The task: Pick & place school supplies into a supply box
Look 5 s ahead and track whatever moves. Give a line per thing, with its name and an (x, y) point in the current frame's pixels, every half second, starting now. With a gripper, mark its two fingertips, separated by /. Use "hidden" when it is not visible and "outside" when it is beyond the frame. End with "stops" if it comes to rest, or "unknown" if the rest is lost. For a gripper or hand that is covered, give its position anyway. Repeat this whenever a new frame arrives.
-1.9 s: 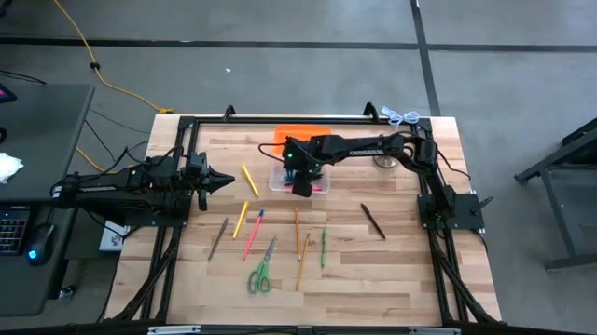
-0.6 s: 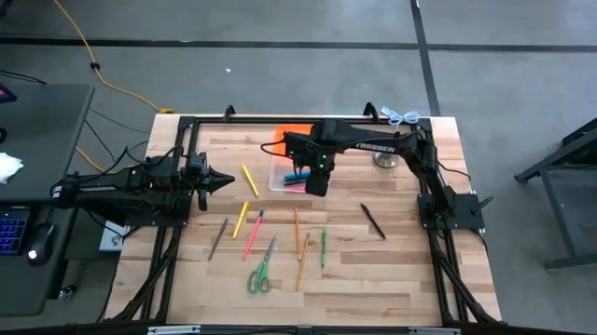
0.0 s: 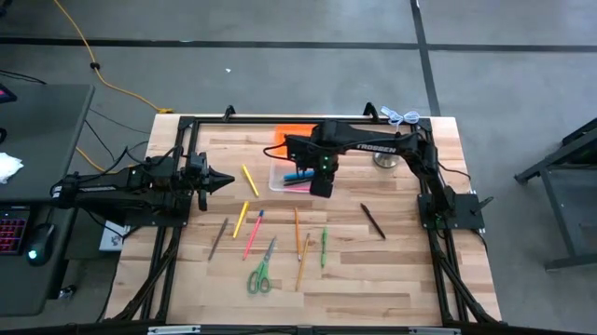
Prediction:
robot's right gripper: (327, 178)/(328, 174) (334, 166)/(335, 161) (342, 159)/(344, 154) (347, 162)/(348, 157) (365, 177)/(368, 173) (376, 198)/(378, 194) (369, 203)/(371, 199) (365, 212)/(368, 208) (368, 213)/(371, 209) (372, 215)/(375, 211) (367, 219)/(370, 215)

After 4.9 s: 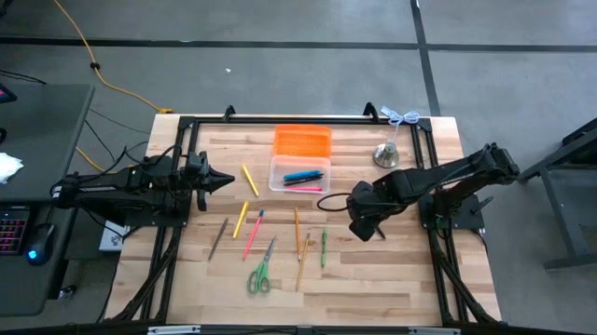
black pen: (373, 221) (373, 221) (373, 221) (373, 221) (373, 221) (374, 220) (375, 219) (368, 214) (355, 207) (344, 196) (333, 184)
robot's left gripper: (234, 177)/(234, 179) (234, 178)/(234, 179) (234, 178)/(234, 179) (234, 178)/(234, 179) (234, 178)/(234, 179) (234, 177)/(234, 179) (234, 177)/(234, 179) (234, 178)/(234, 179) (234, 178)/(234, 179) (238, 173)/(238, 174) (254, 180)/(254, 181)
robot's right gripper: (367, 218)/(371, 215) (373, 227)/(377, 223) (372, 224)/(375, 221) (369, 221)/(372, 218) (368, 221)/(371, 218) (368, 219)/(371, 216) (371, 215)/(372, 214) (367, 216)/(367, 215) (351, 205)/(351, 205) (331, 179)/(331, 179) (323, 170)/(323, 170)

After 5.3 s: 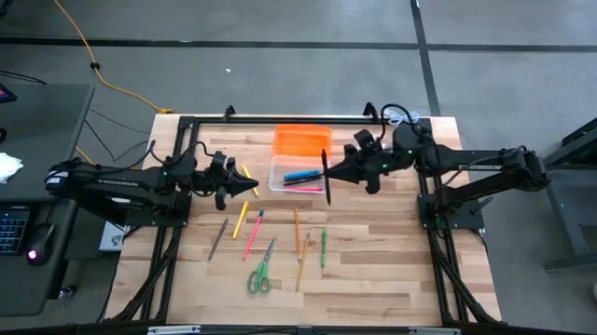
black pen: (326, 177) (328, 179) (311, 180) (295, 182) (290, 178) (289, 173) stops
robot's left gripper: (258, 182)/(258, 184) (258, 181)/(258, 182) (257, 175)/(256, 176) (257, 174)/(256, 175) (263, 170)/(262, 178) (275, 169)/(273, 178) (291, 173)/(290, 182) (295, 174)/(295, 182) stops
robot's right gripper: (325, 173)/(325, 173) (327, 177)/(327, 177) (310, 175)/(310, 175) (291, 180)/(291, 180) (289, 175)/(289, 175) (288, 169)/(288, 169) stops

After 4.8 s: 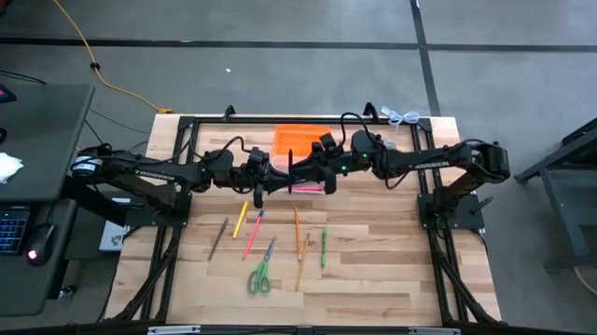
black pen: (290, 171) (284, 169) (273, 167) (272, 167) (273, 165) (285, 169) (292, 172) (297, 170) (301, 167) (303, 170) (303, 175)
robot's left gripper: (295, 178)/(295, 179) (288, 176)/(288, 177) (277, 174)/(278, 176) (276, 173)/(276, 174) (277, 170)/(277, 171) (285, 172)/(285, 174) (288, 178)/(288, 180) (291, 169)/(292, 171) stops
robot's right gripper: (290, 172)/(289, 169) (295, 169)/(294, 166) (308, 175)/(306, 173) (341, 171)/(340, 167) (361, 176)/(360, 173) (367, 177)/(366, 173) (377, 173)/(377, 169) (382, 173)/(381, 168) stops

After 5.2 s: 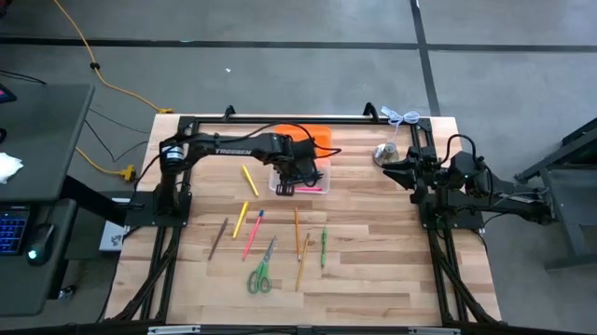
robot's left gripper: (294, 174)/(294, 176) (292, 179)/(292, 181) (293, 176)/(292, 180) (293, 176)/(292, 180) (291, 173)/(290, 180) (288, 158)/(290, 165) (271, 157)/(275, 163) (255, 154)/(260, 159) (251, 174)/(256, 177) (248, 169)/(254, 171) (245, 165)/(251, 164)

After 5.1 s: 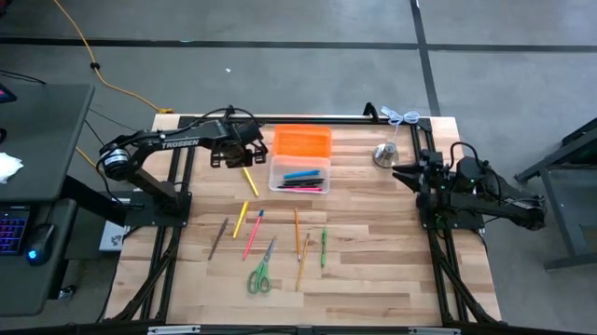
yellow marker: (250, 181) (250, 181) (250, 181) (250, 181) (250, 181) (250, 180) (251, 178) (250, 174) hidden (269, 166) (269, 166)
robot's left gripper: (243, 166)/(249, 165) (245, 168)/(251, 167) (249, 178)/(255, 176) (250, 185)/(256, 183) (250, 188)/(255, 186) (249, 186)/(254, 185) (251, 184)/(252, 184) (252, 176)/(253, 175) (254, 168)/(255, 168) (252, 161)/(252, 161) (259, 149)/(263, 149)

